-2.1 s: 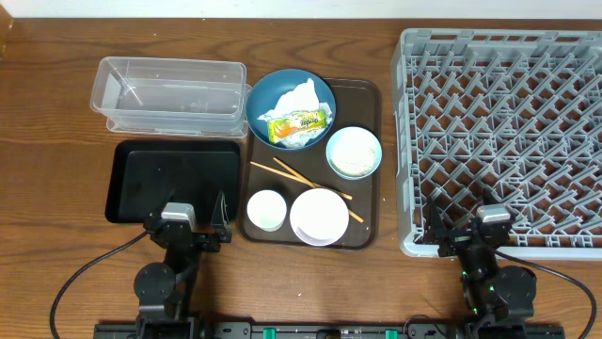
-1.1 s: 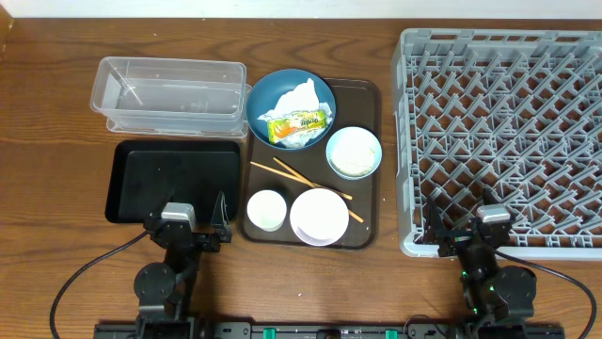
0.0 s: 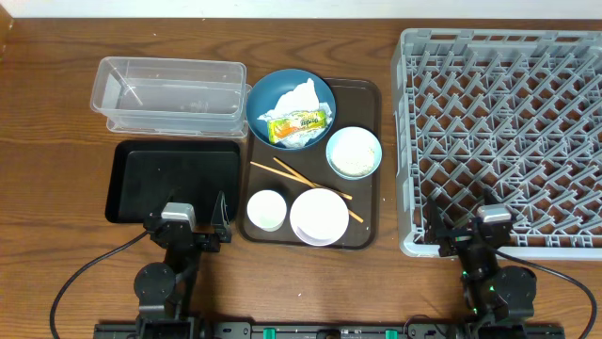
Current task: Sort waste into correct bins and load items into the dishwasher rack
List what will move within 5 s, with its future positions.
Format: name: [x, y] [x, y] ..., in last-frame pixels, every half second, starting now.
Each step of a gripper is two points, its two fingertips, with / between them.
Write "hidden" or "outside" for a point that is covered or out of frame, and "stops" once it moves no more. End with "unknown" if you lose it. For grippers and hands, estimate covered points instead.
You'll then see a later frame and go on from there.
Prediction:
yellow-green snack wrapper: [296, 124] [296, 124] [296, 124] [296, 124] [296, 124] [296, 124] [296, 124] [296, 124] [296, 125] [296, 120] [289, 91]
crumpled white napkin: [296, 114] [296, 114] [296, 114] [296, 114] [296, 114] [296, 114] [296, 114] [296, 114] [298, 115] [299, 111] [289, 85]
robot's left gripper: [177, 191]/[223, 195] [177, 188]/[223, 193] [176, 173]/[226, 184] [188, 119]/[236, 132] [237, 82]/[280, 93] [263, 84]/[302, 98] [283, 94]/[317, 115] [280, 99]/[311, 121] [290, 110]/[306, 121] [298, 117]/[298, 117] [294, 62]/[295, 62]
robot's right gripper: [432, 196]/[484, 191] [441, 189]/[495, 185] [445, 183]/[503, 174] [437, 147]/[497, 131] [425, 114]/[479, 100] [416, 124]/[465, 110] [416, 130]/[464, 116] stops

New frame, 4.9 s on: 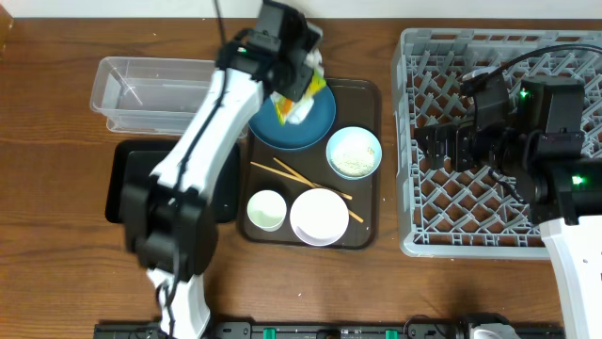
yellow-green snack wrapper: [299, 96] [246, 73] [204, 83] [211, 98] [211, 98] [211, 98] hidden [211, 98] stops
crumpled white napkin: [300, 89] [245, 69] [189, 86] [179, 95] stops
robot's left gripper: [297, 74]/[298, 74] [230, 49]/[231, 49] [179, 71]/[182, 69] [172, 73]/[199, 58] [206, 85]/[241, 82] [265, 115]/[297, 121] [280, 148]/[308, 151] [259, 165]/[288, 165] [295, 148]/[323, 155] [345, 161]/[367, 178] [359, 166]/[374, 184]
robot's right gripper: [416, 133]/[464, 119] [416, 133]/[464, 119] [416, 133]/[464, 119] [416, 133]/[464, 119] [416, 132]/[464, 118] [416, 132]/[464, 119] [416, 133]/[464, 119] [416, 133]/[464, 120] [416, 133]/[464, 121] [460, 109]/[513, 112] [474, 120]/[528, 128]

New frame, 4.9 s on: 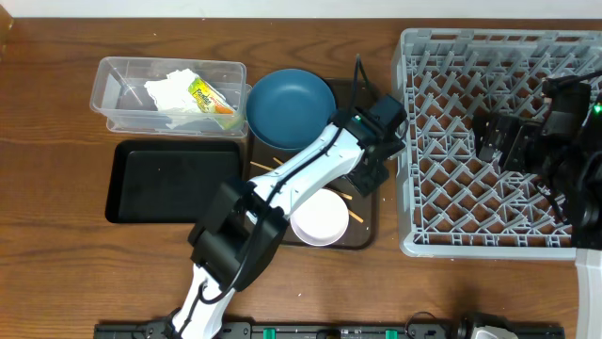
light blue bowl: hidden hidden hidden hidden hidden hidden [223, 149] [202, 166] [195, 153] [190, 142] [191, 136]
leftover rice: hidden hidden hidden hidden hidden hidden [222, 154] [196, 175] [190, 181] [185, 186] [185, 186]
robot's left gripper: [357, 169]/[373, 187] [362, 167]/[372, 180] [361, 175]/[369, 186] [366, 177]/[367, 178] [371, 169]/[372, 170] [336, 136]/[337, 137] [239, 138]/[241, 137] [207, 146]/[208, 145] [184, 133]/[184, 133] [180, 122]/[180, 121] [178, 116]/[178, 115]

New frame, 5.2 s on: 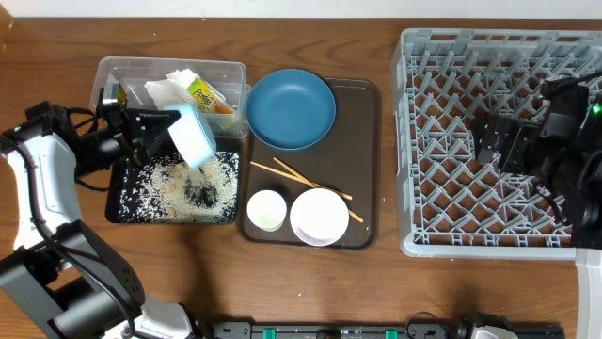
light blue bowl: [191, 135] [174, 137] [160, 150] [166, 159] [183, 155] [254, 129] hidden hidden hidden hidden [347, 165]
robot's left gripper: [178, 115]/[178, 115] [163, 115]/[163, 114] [141, 134]/[140, 133] [151, 143]/[151, 142] [167, 139]/[167, 139] [264, 98]/[264, 98] [336, 137]/[337, 137] [359, 155]/[360, 155] [367, 165]/[369, 165] [358, 165]/[371, 173] [347, 140]/[367, 149]

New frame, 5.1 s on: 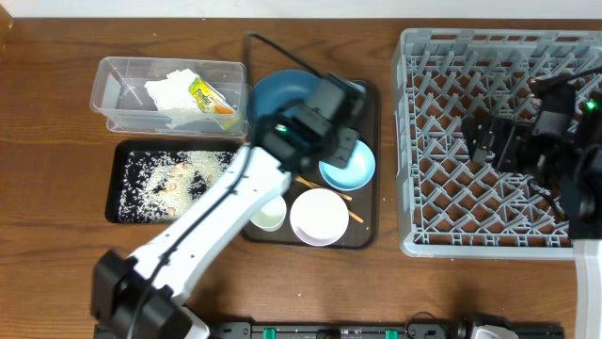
light blue bowl: [347, 165] [347, 165] [347, 165] [345, 165] [357, 145] [393, 96] [440, 48] [477, 29] [471, 48] [464, 63] [457, 77]
robot's left gripper: [328, 133]/[349, 141] [256, 131]/[278, 131] [216, 127]/[241, 122] [194, 131]/[222, 123] [194, 133]/[222, 124] [189, 135]/[228, 122] stops
robot's right gripper: [462, 124]/[508, 130] [370, 123]/[406, 118] [345, 142]/[375, 135] [353, 158]/[375, 153] [362, 161]/[362, 161] [388, 113]/[388, 113] [503, 31]/[503, 31] [496, 28]/[496, 28] [497, 35]/[497, 35] [491, 43]/[491, 43] [445, 58]/[466, 41]

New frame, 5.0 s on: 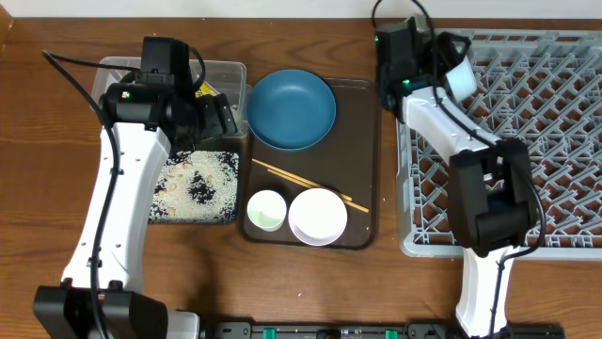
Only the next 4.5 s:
pale pink bowl: [317, 217] [317, 217] [317, 217] [317, 217] [337, 190] [361, 157] [441, 140] [512, 130] [494, 131] [483, 128]
robot's right gripper: [445, 58]/[466, 41] [408, 52]/[442, 30] [336, 117]/[364, 109] [325, 199]/[346, 190] [345, 206]/[345, 206] [372, 165]/[372, 165] [523, 145]/[523, 145] [530, 130]/[530, 130] [512, 132]/[512, 132] [488, 137]/[505, 134]

